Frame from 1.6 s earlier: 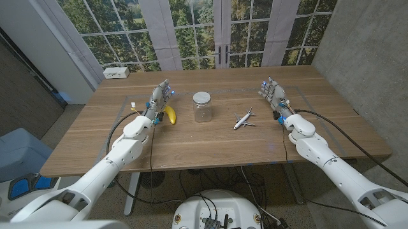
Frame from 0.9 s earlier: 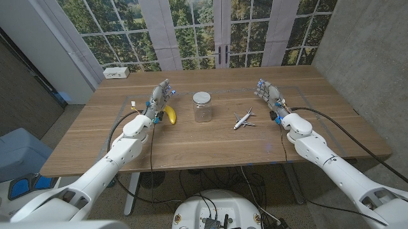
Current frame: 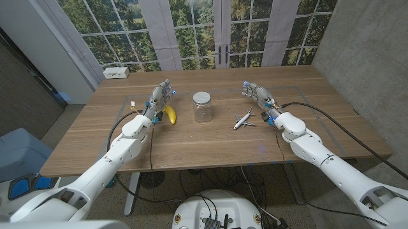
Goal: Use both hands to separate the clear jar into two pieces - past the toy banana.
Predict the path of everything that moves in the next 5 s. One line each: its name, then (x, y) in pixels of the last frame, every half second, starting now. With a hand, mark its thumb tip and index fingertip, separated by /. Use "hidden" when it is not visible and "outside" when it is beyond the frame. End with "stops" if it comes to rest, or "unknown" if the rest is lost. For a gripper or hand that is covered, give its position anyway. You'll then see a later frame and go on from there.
right robot hand: (242, 94)/(245, 83) (237, 95)/(239, 85) (231, 97)/(233, 86) (226, 100)/(228, 89) (223, 103)/(224, 92) (217, 104)/(221, 94) (213, 109)/(218, 96) (208, 112)/(214, 97) (205, 113)/(211, 99) (203, 112)/(210, 99) (200, 112)/(207, 97)

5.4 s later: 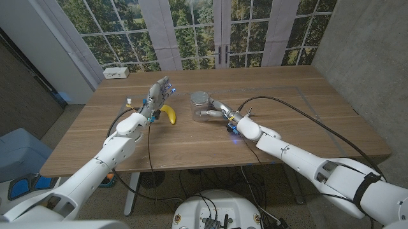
clear jar body: (200, 109) (198, 109) (196, 110) (196, 109) (197, 110) (200, 107) (203, 104) (203, 102) stops
silver jar lid: (199, 97) (196, 97) (194, 98) (194, 96) (194, 96) (197, 95) (198, 91) (197, 90) (196, 90) stops
left robot hand: (169, 85)/(167, 77) (168, 85)/(167, 77) (169, 85)/(168, 77) (170, 85)/(168, 76) (171, 83)/(170, 74) (173, 81)/(171, 73) (176, 77)/(174, 69) (179, 77)/(178, 67) (183, 82)/(183, 68) (187, 86)/(188, 69) (189, 88)/(191, 71)
right robot hand: (196, 113)/(205, 99) (193, 113)/(203, 101) (192, 115)/(200, 104) (192, 112)/(201, 104) (193, 113)/(202, 104) (196, 112)/(207, 102) (199, 107)/(209, 97) (199, 106)/(210, 94) (198, 106)/(210, 93) stops

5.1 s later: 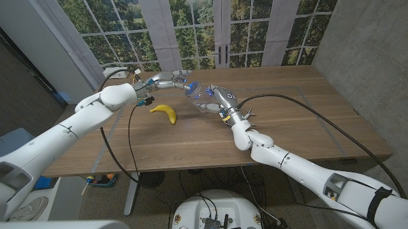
clear jar body: (201, 99) (201, 99) (201, 99) (202, 98) (203, 97) (204, 95) (205, 93) (206, 91) stops
left robot hand: (189, 88)/(191, 72) (190, 90)/(194, 74) (190, 93)/(196, 76) (190, 94)/(198, 79) (191, 94)/(197, 80) (193, 89)/(194, 82) (195, 80)/(189, 83) (193, 78)/(191, 77) (191, 76)/(192, 72) (190, 79)/(193, 69) (189, 82)/(193, 66)
right robot hand: (196, 106)/(208, 90) (196, 106)/(207, 89) (196, 106)/(206, 88) (196, 104)/(207, 87) (197, 103)/(207, 85) (197, 100)/(209, 83) (197, 97)/(211, 81) (198, 96)/(212, 80) stops

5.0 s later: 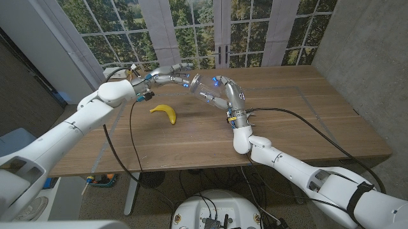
left robot hand: (189, 83)/(193, 66) (189, 88)/(197, 70) (188, 89)/(199, 70) (188, 87)/(198, 74) (193, 81)/(194, 75) (188, 73)/(190, 77) (188, 74)/(191, 71) (190, 76)/(193, 62) (192, 81)/(199, 65) (192, 85)/(203, 68) (193, 86)/(204, 70)

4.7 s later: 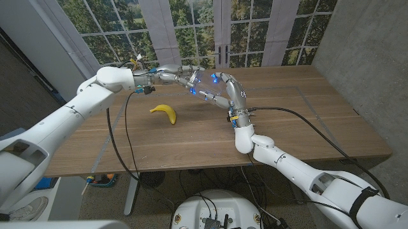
left robot hand: (193, 86)/(204, 69) (193, 85)/(203, 70) (194, 83)/(202, 70) (194, 80)/(200, 73) (191, 80)/(198, 80) (189, 81)/(195, 88) (190, 79)/(193, 80) (191, 77)/(193, 71) (194, 76)/(199, 60) (193, 78)/(201, 61) (193, 80)/(201, 63)
right robot hand: (200, 92)/(213, 75) (200, 91)/(213, 75) (200, 91)/(214, 74) (200, 90)/(214, 74) (200, 90)/(214, 73) (200, 89)/(214, 73) (201, 89)/(214, 73) (201, 88)/(214, 72) (203, 86)/(216, 72) (206, 83)/(218, 70) (206, 81)/(219, 69)

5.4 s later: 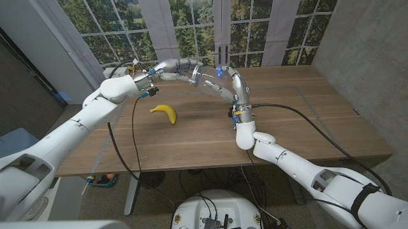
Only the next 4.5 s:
left robot hand: (194, 81)/(202, 64) (195, 80)/(203, 63) (196, 78)/(203, 64) (197, 75)/(202, 66) (198, 72)/(200, 69) (198, 69)/(196, 74) (198, 67)/(193, 78) (191, 68)/(193, 79) (189, 71)/(194, 80) (186, 67)/(195, 78)
right robot hand: (205, 81)/(218, 69) (207, 81)/(219, 67) (207, 80)/(220, 66) (208, 79)/(221, 65) (207, 79)/(220, 65) (206, 80)/(219, 66) (205, 81)/(217, 67) (207, 78)/(221, 64) stops

